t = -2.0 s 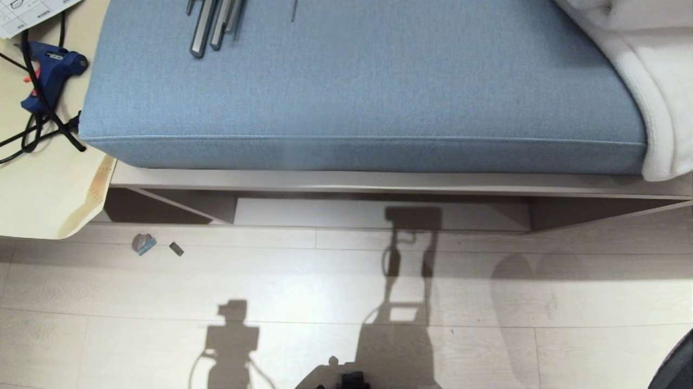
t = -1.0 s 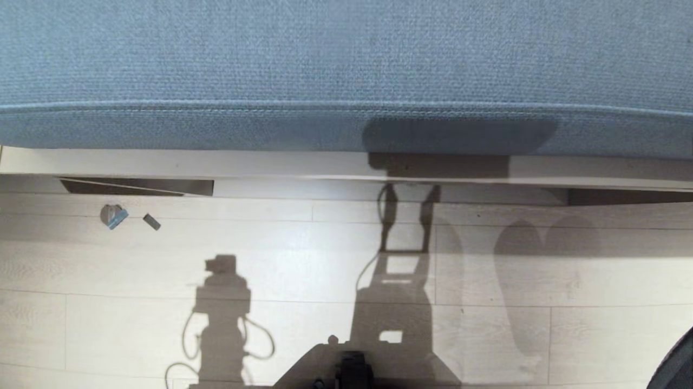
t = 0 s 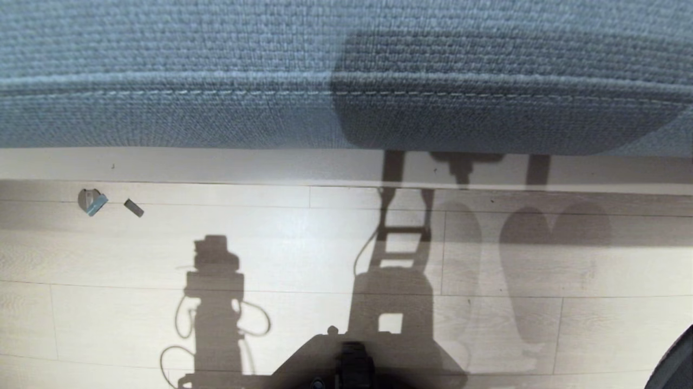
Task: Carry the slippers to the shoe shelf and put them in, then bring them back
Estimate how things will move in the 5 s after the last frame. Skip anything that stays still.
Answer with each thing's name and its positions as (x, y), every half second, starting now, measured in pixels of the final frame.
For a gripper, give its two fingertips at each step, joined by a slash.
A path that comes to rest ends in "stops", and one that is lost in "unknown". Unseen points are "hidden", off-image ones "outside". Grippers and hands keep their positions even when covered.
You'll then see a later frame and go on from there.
dark slipper: (680, 372) (680, 371) (678, 366) (639, 339) (563, 324) (532, 309) (515, 268) (515, 224) (515, 181) (507, 152) (498, 150)
dark slipper: hidden hidden hidden (679, 293) (613, 304) (584, 294) (568, 264) (567, 223) (566, 182) (556, 156) (546, 155)
robot's right gripper: outside outside outside (652, 347)/(654, 346) (573, 310)/(575, 310) (549, 297)/(551, 296) (536, 257)/(538, 256) (541, 214)/(543, 213) (547, 167)/(549, 167) (534, 138)/(535, 138) (515, 149)/(517, 149)

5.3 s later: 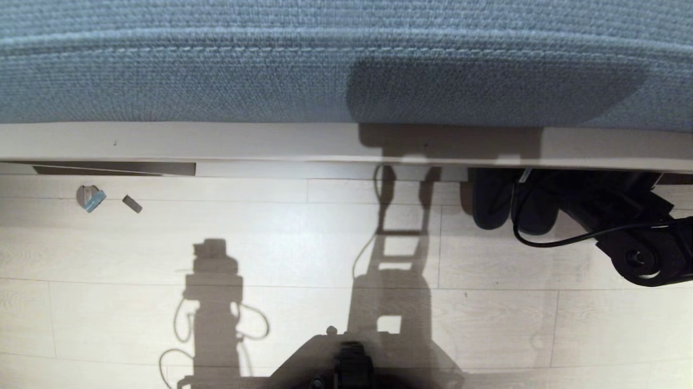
dark slipper: (495, 157) (492, 161) (492, 173) (500, 185) (504, 186) (503, 164) (502, 136) (487, 105) (486, 85) (481, 81) (475, 83)
dark slipper: (544, 161) (542, 165) (544, 175) (554, 188) (558, 188) (557, 166) (555, 138) (537, 107) (535, 88) (532, 85) (527, 87)
robot's right gripper: (510, 158)/(512, 158) (505, 161)/(507, 161) (509, 164)/(511, 164) (522, 180)/(524, 180) (526, 179)/(528, 179) (529, 171)/(531, 171) (523, 139)/(525, 139) (504, 95)/(506, 95) (507, 64)/(509, 64) (509, 59)/(510, 59) (499, 67)/(511, 66)

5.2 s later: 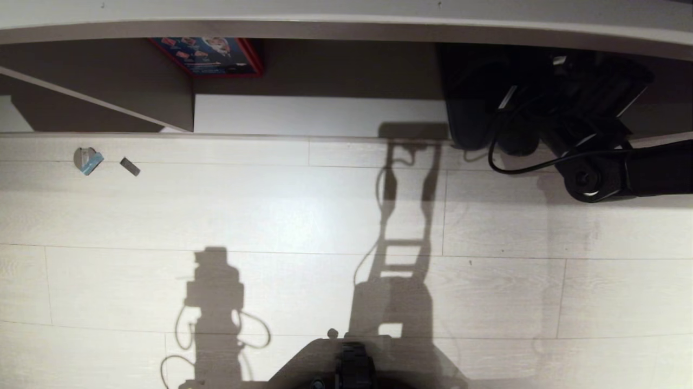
robot's right gripper: (492, 67)/(516, 66) (484, 72)/(523, 70) (483, 90)/(531, 83) (487, 138)/(539, 124) (529, 169)/(586, 148) (689, 184)/(691, 183) outside outside outside outside outside

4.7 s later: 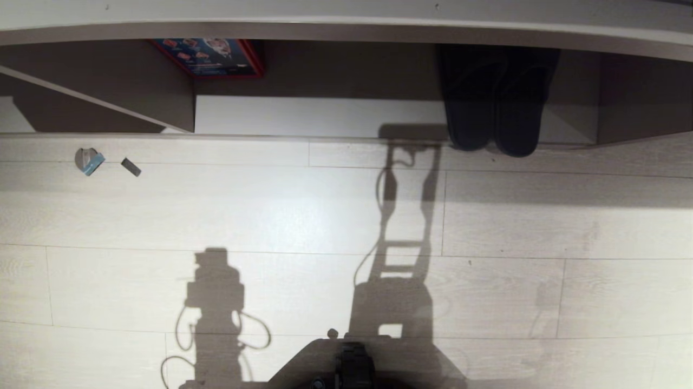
dark slipper: (472, 83) (472, 83) (472, 83) (472, 83) (472, 83) (472, 83) (472, 83) (472, 83) (470, 83) (472, 90) (499, 127)
dark slipper: (526, 88) (526, 88) (526, 88) (526, 88) (526, 88) (526, 88) (526, 88) (526, 88) (524, 88) (525, 94) (557, 128)
robot's right gripper: outside outside (675, 251)/(677, 251) (559, 156)/(561, 156) (518, 123)/(548, 117) (501, 91)/(551, 88) (485, 76)/(538, 77) (476, 65)/(530, 67) (478, 54)/(520, 56) (496, 52)/(498, 52) (498, 81)/(499, 81)

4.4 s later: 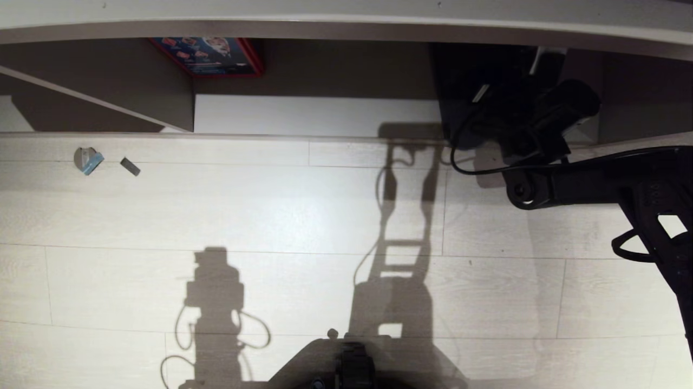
dark slipper: (467, 82) (493, 119) (520, 157) (554, 192) (669, 210) (677, 264) (644, 360) (627, 366) stops
dark slipper: (519, 88) (551, 121) (583, 155) (613, 186) hidden hidden (684, 325) (678, 346) stops
robot's right gripper: (492, 53)/(500, 54) (498, 68)/(500, 68) (507, 135)/(509, 135) (578, 159)/(580, 159) outside outside outside outside stops

